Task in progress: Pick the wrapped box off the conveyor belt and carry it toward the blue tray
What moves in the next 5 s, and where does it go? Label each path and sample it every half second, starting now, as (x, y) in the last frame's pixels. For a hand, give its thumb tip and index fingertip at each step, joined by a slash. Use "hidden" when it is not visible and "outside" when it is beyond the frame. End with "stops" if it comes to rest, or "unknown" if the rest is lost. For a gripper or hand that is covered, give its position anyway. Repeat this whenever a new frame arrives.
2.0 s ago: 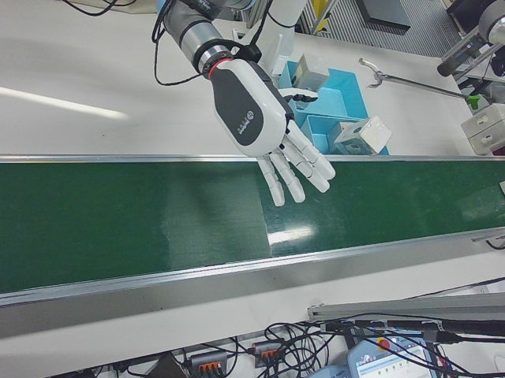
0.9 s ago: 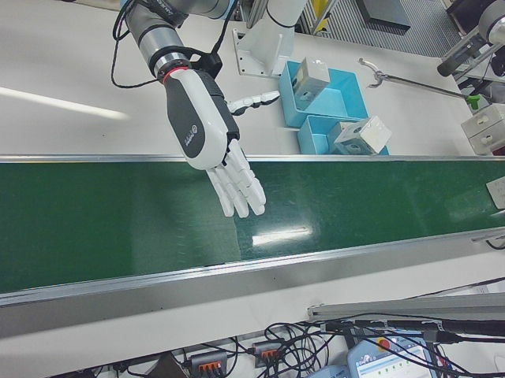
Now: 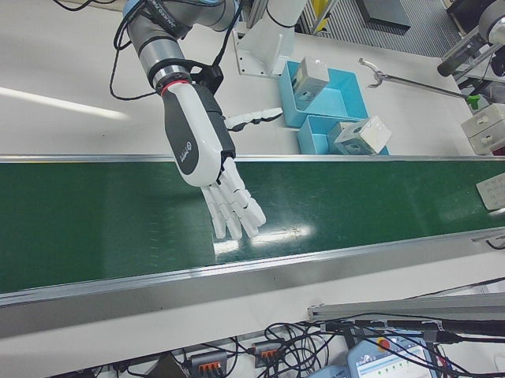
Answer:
plastic-wrapped white box: (497, 191) (496, 190) (494, 189) (492, 188) (489, 188) (485, 187) (479, 187) (471, 188) (464, 188) (456, 189) (449, 189)
white five-fingered robot hand: (282, 111)/(264, 222) (290, 119)/(275, 226) (298, 127)/(286, 230) (298, 130)/(289, 226) (299, 132)/(294, 222) (300, 134)/(297, 221) (300, 138)/(295, 224) (301, 137)/(297, 224) (302, 135)/(300, 222) (304, 134)/(303, 223) (305, 133)/(306, 224)

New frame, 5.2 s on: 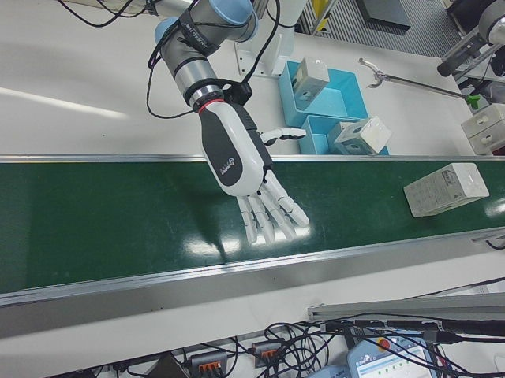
plastic-wrapped white box: (446, 189) (438, 189) (429, 190) (421, 191) (412, 191) (403, 192) (394, 192) (384, 193) (374, 193) (363, 194) (353, 194)
white five-fingered robot hand: (306, 132)/(307, 224) (307, 129)/(306, 224) (308, 127)/(306, 225) (309, 130)/(307, 225) (310, 132)/(309, 226) (311, 134)/(310, 226) (311, 134)/(312, 225) (312, 135)/(313, 224) (316, 140)/(317, 229) (321, 148)/(323, 238) (321, 154)/(324, 236)

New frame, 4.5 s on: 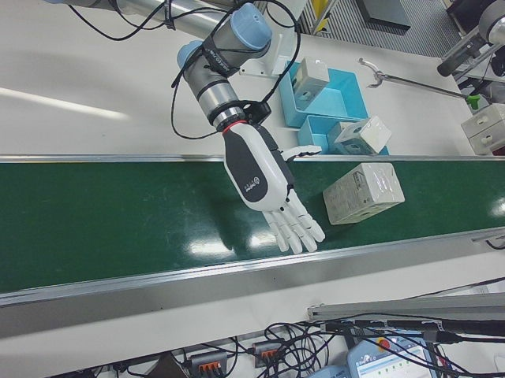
plastic-wrapped white box: (363, 194) (353, 195) (343, 195) (333, 195) (325, 193) (325, 187) (324, 180) (335, 158) (362, 111) (390, 64) (378, 59)
white five-fingered robot hand: (321, 149)/(323, 239) (321, 154)/(324, 235) (319, 156)/(323, 236) (317, 157)/(321, 237) (316, 158)/(320, 236) (319, 154)/(323, 223) (321, 150)/(326, 210) (334, 131)/(339, 186) (364, 84)/(368, 140) (395, 38)/(396, 95) (385, 36)/(385, 87)

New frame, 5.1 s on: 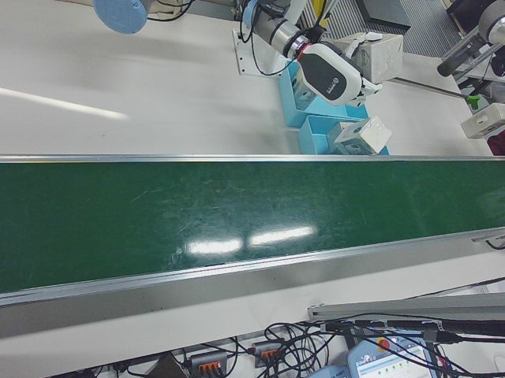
plastic-wrapped white box: (374, 58) (361, 80) (348, 102) (339, 121) (335, 135) (332, 144) stops
white printed carton: (364, 138) (364, 138) (364, 138) (366, 139) (371, 141) stops
white five-fingered robot hand: (382, 36)/(381, 86) (376, 38)/(386, 89) (370, 40)/(391, 92) (364, 45)/(396, 95) (358, 55)/(399, 98) (344, 69)/(381, 119) (313, 87)/(327, 169) (282, 106)/(274, 219) (270, 107)/(254, 237) (273, 95)/(258, 230) (275, 87)/(261, 225)

